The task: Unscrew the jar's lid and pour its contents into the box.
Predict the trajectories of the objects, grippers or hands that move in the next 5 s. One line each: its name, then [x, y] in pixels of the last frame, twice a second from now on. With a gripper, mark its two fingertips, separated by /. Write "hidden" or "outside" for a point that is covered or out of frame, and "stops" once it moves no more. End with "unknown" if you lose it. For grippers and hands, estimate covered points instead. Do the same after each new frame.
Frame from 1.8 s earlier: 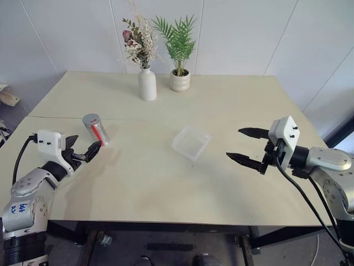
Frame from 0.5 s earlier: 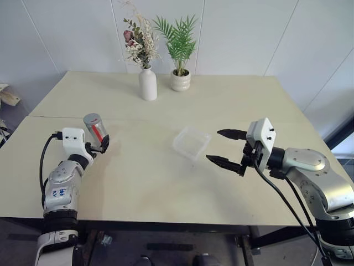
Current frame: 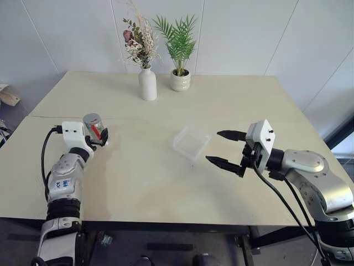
silver jar with red stripe: [97, 132] [97, 132] [98, 132] [103, 130] [121, 125] [149, 127] [170, 135] [178, 138] [181, 137] [182, 137] [185, 141]
gray lid with red mark: [92, 119] [92, 119] [92, 119] [98, 117] [117, 111] [146, 111] [168, 119] [177, 122] [179, 120] [181, 120] [185, 125]
left gripper: [107, 128]/[83, 126] [110, 122]/[86, 121] [112, 123]/[88, 122] [114, 120]/[94, 119] [133, 116]/[117, 112] [162, 123]/[150, 113] [182, 136]/[175, 122] [190, 140]/[184, 125] [193, 138]/[186, 123] [194, 138]/[188, 123] [197, 143]/[192, 127]
right gripper: [205, 157]/[216, 133] [205, 160]/[216, 136] [206, 154]/[218, 131] [206, 151]/[218, 128] [205, 146]/[218, 122] [191, 133]/[208, 109] [169, 125]/[187, 103] [159, 125]/[178, 104] [159, 124]/[178, 104] [162, 121]/[177, 105] [167, 126]/[178, 111]

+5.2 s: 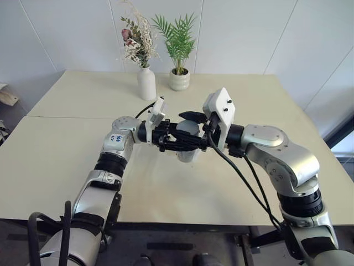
silver jar with red stripe: [187, 144] [188, 144] [187, 142] [183, 138] [184, 137] [185, 137] [184, 137] [182, 138] [180, 139] [183, 141] [186, 142]
gray lid with red mark: [188, 129] [190, 127] [190, 125] [184, 120] [184, 119] [186, 120] [185, 121] [182, 121] [180, 122] [183, 124] [187, 126]
left gripper: [199, 146]/[194, 130] [200, 147]/[195, 129] [200, 145]/[195, 127] [195, 140]/[190, 123] [196, 138]/[189, 122] [197, 139]/[191, 123] [195, 139]/[190, 124] [193, 140]/[188, 124] [191, 141]/[186, 125] [194, 143]/[189, 127] [198, 145]/[193, 129]
right gripper: [169, 131]/[178, 115] [172, 132]/[178, 115] [172, 130]/[177, 112] [166, 127]/[172, 106] [163, 131]/[172, 103] [166, 127]/[179, 103] [171, 128]/[182, 105] [175, 133]/[184, 109] [179, 138]/[185, 112] [174, 137]/[179, 112] [171, 136]/[175, 111]

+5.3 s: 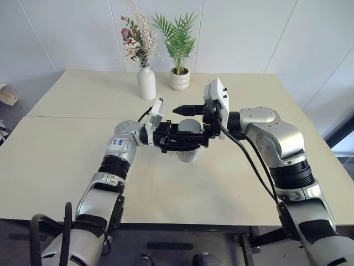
right gripper: [169, 136]/[172, 111] [177, 136]/[181, 111] [184, 136]/[191, 112] [176, 135]/[184, 110] [170, 136]/[176, 111] [167, 136]/[172, 111] [169, 135]/[173, 110] [179, 135]/[186, 110] [189, 134]/[199, 110] [190, 137]/[199, 112] [177, 134]/[186, 109]

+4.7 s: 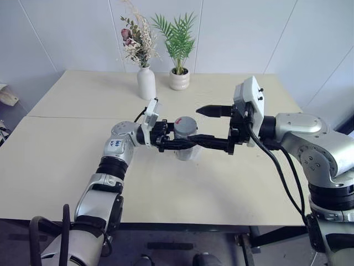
right gripper: [186, 137]/[195, 111] [171, 132]/[179, 107] [171, 133]/[178, 108] [172, 133]/[180, 108] [174, 133]/[182, 108] [178, 134]/[187, 110] [183, 136]/[191, 111] [190, 139]/[198, 115] [193, 141]/[202, 117] [187, 135]/[196, 111] [180, 136]/[188, 111]

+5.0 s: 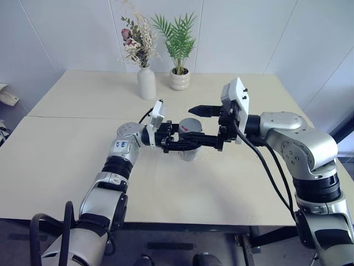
gray lid with red mark: [190, 127] [192, 128] [193, 128] [193, 128] [193, 127] [193, 125] [192, 122] [193, 121] stops
left gripper: [201, 145]/[196, 129] [204, 147]/[199, 130] [204, 147]/[199, 130] [204, 147]/[199, 130] [204, 146]/[199, 130] [204, 144]/[198, 128] [204, 142]/[198, 126] [204, 141]/[199, 125] [206, 141]/[199, 125] stops
right gripper: [180, 136]/[188, 111] [175, 137]/[183, 112] [175, 136]/[183, 112] [176, 135]/[182, 112] [177, 131]/[182, 114] [176, 129]/[181, 111] [176, 127]/[180, 109] [176, 126]/[181, 108] stops

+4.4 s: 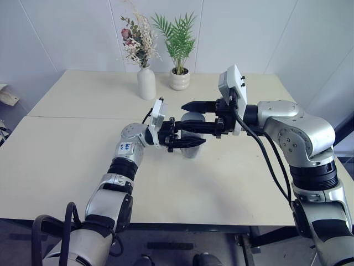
silver jar with red stripe: [192, 139] [193, 139] [194, 139] [196, 139] [201, 150] [195, 136] [168, 122] [147, 117] [142, 116] [158, 112] [172, 108]
gray lid with red mark: [193, 121] [195, 120] [196, 120] [197, 119] [205, 94] [229, 89] [247, 125] [241, 161] [238, 169] stops
left gripper: [206, 141]/[200, 125] [208, 141]/[201, 125] [210, 140]/[203, 125] [211, 141]/[204, 125] [215, 154]/[209, 138] [210, 141]/[203, 125] [183, 123]/[174, 111] [162, 116]/[149, 106] [156, 113]/[144, 104] [171, 116]/[161, 102] [184, 107]/[176, 102]
right gripper: [176, 125]/[181, 108] [178, 124]/[182, 107] [179, 124]/[183, 107] [181, 124]/[184, 106] [186, 99]/[190, 77] [210, 92]/[217, 73] [229, 124]/[240, 112] [229, 157]/[242, 152] [225, 165]/[244, 158] [228, 171]/[242, 152] [232, 169]/[244, 143]

